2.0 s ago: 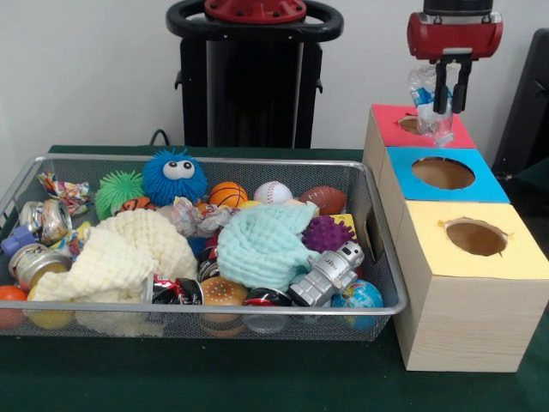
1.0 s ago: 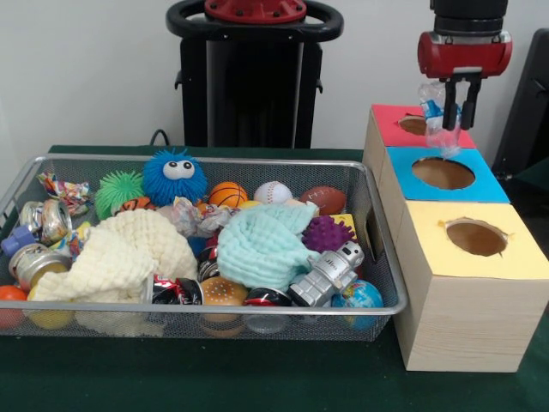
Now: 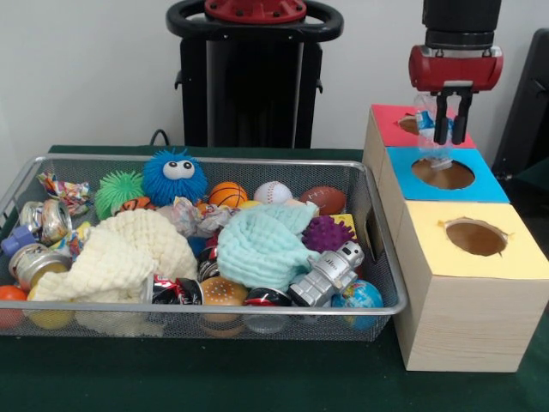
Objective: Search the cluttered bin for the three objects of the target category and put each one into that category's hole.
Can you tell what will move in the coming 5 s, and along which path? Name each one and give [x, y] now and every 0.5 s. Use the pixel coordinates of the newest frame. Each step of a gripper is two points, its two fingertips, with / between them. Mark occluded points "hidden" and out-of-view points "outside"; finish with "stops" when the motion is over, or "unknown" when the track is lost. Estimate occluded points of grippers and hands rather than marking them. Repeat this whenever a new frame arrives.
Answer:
crushed clear plastic bottle with blue label: [436, 130] [425, 133] [425, 131] [428, 121] stops
gripper: [443, 142]/[441, 142] [431, 146]/[429, 146] [430, 147]/[428, 147] [444, 147]/[413, 147] [444, 147]/[413, 147] [442, 148]/[411, 148] [439, 150]/[408, 151] [430, 143]/[398, 142] [424, 135]/[393, 135] [423, 133]/[392, 133] [441, 112]/[407, 112]

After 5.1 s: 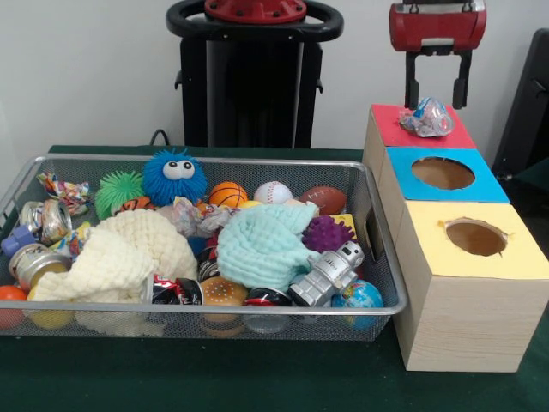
gripper: [444, 109]/[410, 109] [447, 102]/[412, 103] [450, 112]/[417, 113] [447, 119]/[416, 120] [437, 124]/[408, 125] [440, 123]/[411, 125] [439, 123]/[410, 124] [438, 119]/[409, 120] [425, 118]/[425, 118] stops

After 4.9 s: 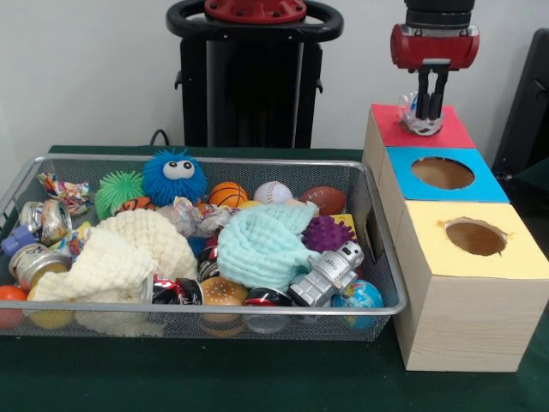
gripper: [422, 118]/[422, 118] [408, 115]/[408, 115] [396, 110]/[396, 110] [395, 106]/[395, 106] [403, 105]/[403, 105] [410, 108]/[410, 108] [417, 110]/[417, 110] [425, 111]/[425, 111] [431, 112]/[418, 111] [440, 113]/[409, 109] [430, 109]/[400, 105]

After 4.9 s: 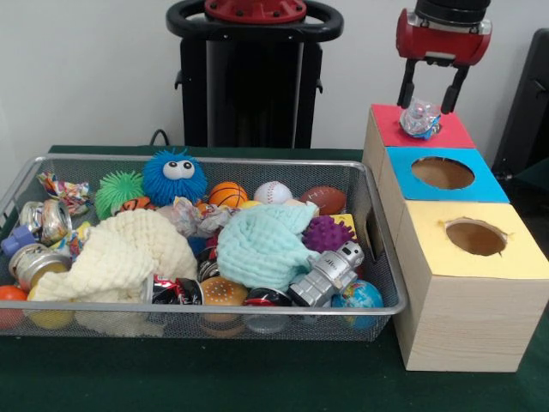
crushed clear plastic bottle with blue label: [420, 119] [420, 119] [421, 119] [421, 118] [421, 118] [423, 118] [424, 118] [424, 116] [424, 114] [426, 111] [435, 94]
gripper: [433, 110]/[403, 107] [421, 108]/[392, 105] [425, 109]/[397, 108] [426, 108]/[398, 108] [426, 108]/[397, 107] [425, 106]/[412, 106] [429, 105]/[417, 105] [429, 102]/[416, 102] [428, 100]/[416, 99] [432, 93]/[419, 93] [438, 77]/[424, 77]

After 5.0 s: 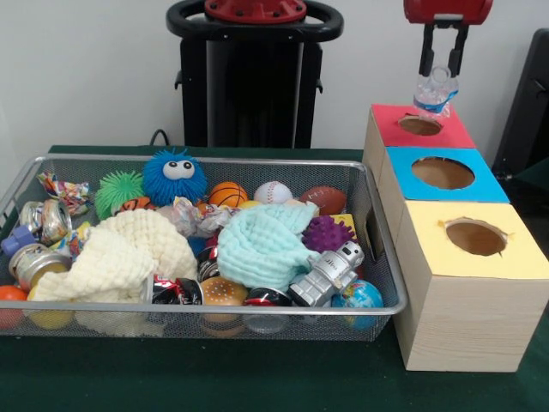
crushed clear plastic bottle with blue label: [436, 92] [439, 85] [443, 85] [446, 88] [459, 93] [465, 97] [464, 100] [453, 104] [445, 115] [454, 157] [459, 179]
gripper: [439, 75]/[426, 74] [444, 65]/[430, 65] [449, 66]/[435, 66] [450, 69]/[436, 68] [466, 74]/[452, 73] [476, 78]/[461, 77] [469, 80]/[453, 79] [459, 83]/[443, 82] [454, 85]/[435, 84] [460, 86]/[426, 84] [460, 86]/[426, 84]

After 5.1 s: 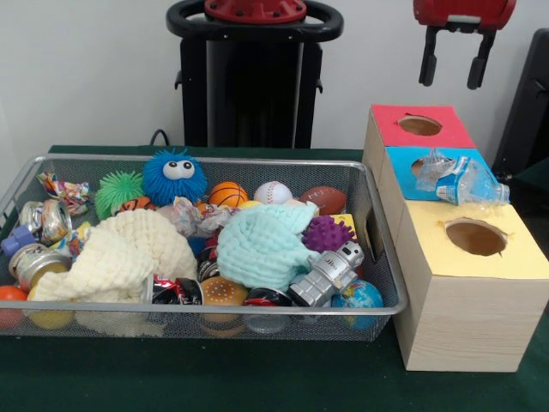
gripper: [460, 86]/[426, 84] [462, 88]/[428, 86] [471, 100]/[438, 99] [472, 108]/[440, 107] [479, 109]/[446, 107] [490, 101]/[455, 99] [496, 95]/[458, 93] [510, 106]/[470, 104] [511, 136]/[471, 135] [495, 160]/[456, 158] [485, 177]/[447, 175]

